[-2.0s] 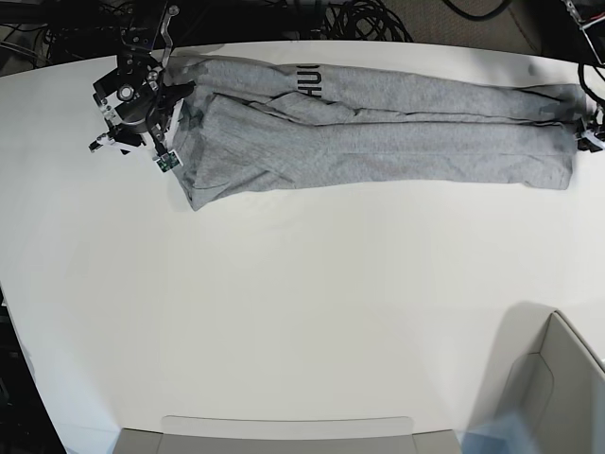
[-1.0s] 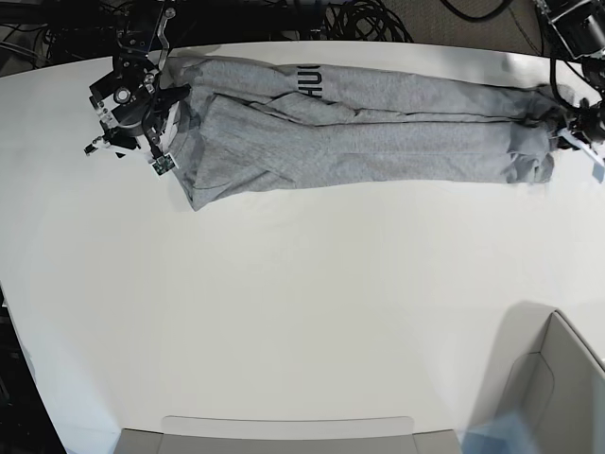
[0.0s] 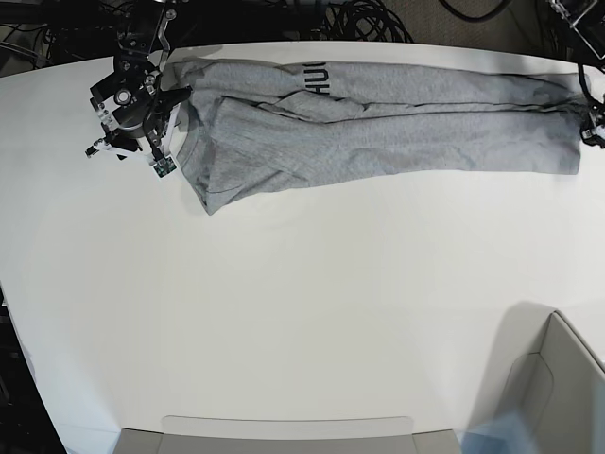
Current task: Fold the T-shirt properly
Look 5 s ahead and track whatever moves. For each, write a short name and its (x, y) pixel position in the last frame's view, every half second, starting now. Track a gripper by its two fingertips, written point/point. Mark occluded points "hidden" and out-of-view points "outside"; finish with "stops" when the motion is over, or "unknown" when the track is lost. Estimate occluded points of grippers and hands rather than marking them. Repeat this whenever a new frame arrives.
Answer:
grey T-shirt with black lettering: (361, 126) (362, 126) (366, 126) (372, 125) (377, 125) (375, 125) (376, 124) (375, 126) (364, 128) (353, 128) (347, 128)
robot's left gripper: (593, 134)/(579, 136) (569, 137)/(554, 137) (571, 135)/(557, 136) (596, 121)/(582, 123) (572, 116)/(558, 117) (525, 120)/(521, 119) (572, 116)/(568, 116) (588, 160)/(585, 160) (545, 131)/(541, 130) (478, 127)/(474, 125) (433, 120)/(429, 117)

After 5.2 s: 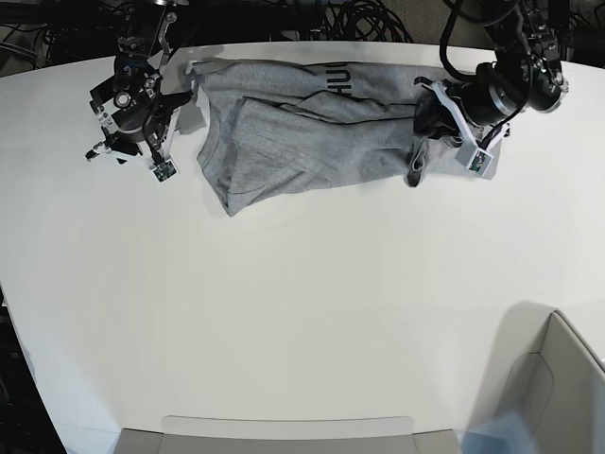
grey T-shirt with black lettering: (344, 128) (343, 128) (342, 128) (342, 127) (343, 127) (344, 126) (344, 126) (343, 126) (359, 119) (356, 125) (273, 155)
robot's left gripper: (422, 119)/(418, 116) (423, 129)/(402, 112) (492, 130)/(491, 129) (435, 98)/(435, 98) (425, 69)/(424, 69) (413, 85)/(412, 85) (415, 101)/(412, 98) (469, 119)/(465, 117) (499, 126)/(494, 123) (498, 126)/(494, 123) (498, 121)/(494, 119)
robot's right gripper: (154, 138)/(136, 147) (154, 138)/(136, 147) (154, 138)/(136, 147) (155, 138)/(137, 148) (156, 144)/(138, 153) (169, 174)/(149, 179) (198, 145)/(182, 148) (236, 140)/(222, 140) (287, 120)/(274, 124) (292, 125)/(289, 126) (144, 180)/(141, 180)

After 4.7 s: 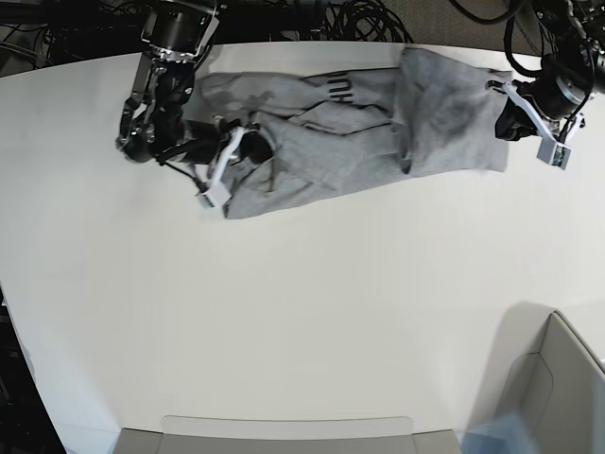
grey T-shirt with black lettering: (346, 131) (224, 170) (260, 190) (280, 184) (297, 179) (306, 167) (315, 159) (325, 166) (334, 173) (342, 179) (339, 182)
robot's left gripper: (498, 126)/(494, 123) (498, 120)/(494, 118) (522, 98)/(517, 97) (530, 95)/(525, 93) (530, 96)/(525, 94) (530, 96)/(525, 94) (464, 154)/(463, 154) (372, 130)/(372, 129) (336, 110)/(335, 109) (393, 179)/(393, 179) (381, 226)/(380, 225)
robot's right gripper: (252, 155)/(250, 155) (119, 193)/(116, 193) (198, 233)/(195, 235) (323, 185)/(319, 186) (374, 145)/(349, 160) (360, 166)/(334, 180) (239, 227)/(239, 227) (207, 200)/(206, 200) (210, 185)/(210, 185) (293, 126)/(293, 127) (280, 118)/(280, 118)

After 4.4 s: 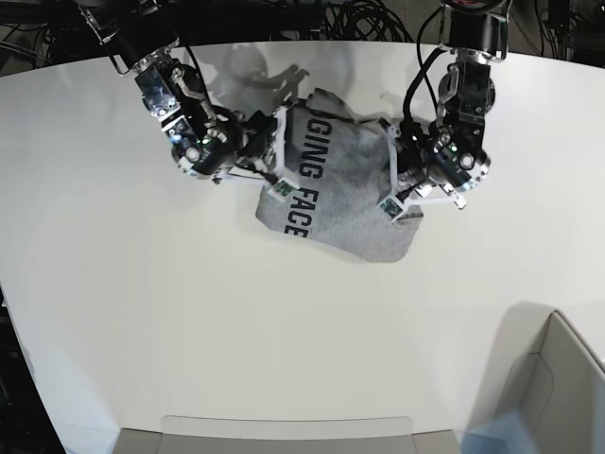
grey T-shirt with black lettering: (342, 178) (339, 182) (337, 185) (334, 189) (338, 189) (342, 189) (362, 197) (440, 241) (456, 235) (462, 230) (462, 230)
robot's left gripper: (397, 164)/(396, 163) (364, 222)/(364, 222) (372, 192)/(372, 191) (346, 119)/(346, 118) (428, 175)/(427, 175) (349, 184)/(349, 184) (330, 153)/(330, 152) (424, 190)/(423, 190) (445, 199)/(445, 198) (514, 213)/(513, 213) (543, 79)/(542, 78)
robot's right gripper: (277, 143)/(277, 143) (300, 112)/(299, 113) (216, 175)/(215, 175) (254, 156)/(254, 156) (291, 147)/(291, 147) (176, 137)/(176, 137) (157, 130)/(157, 130) (157, 130)/(157, 130) (158, 132)/(158, 132) (158, 121)/(158, 121) (171, 53)/(170, 53)

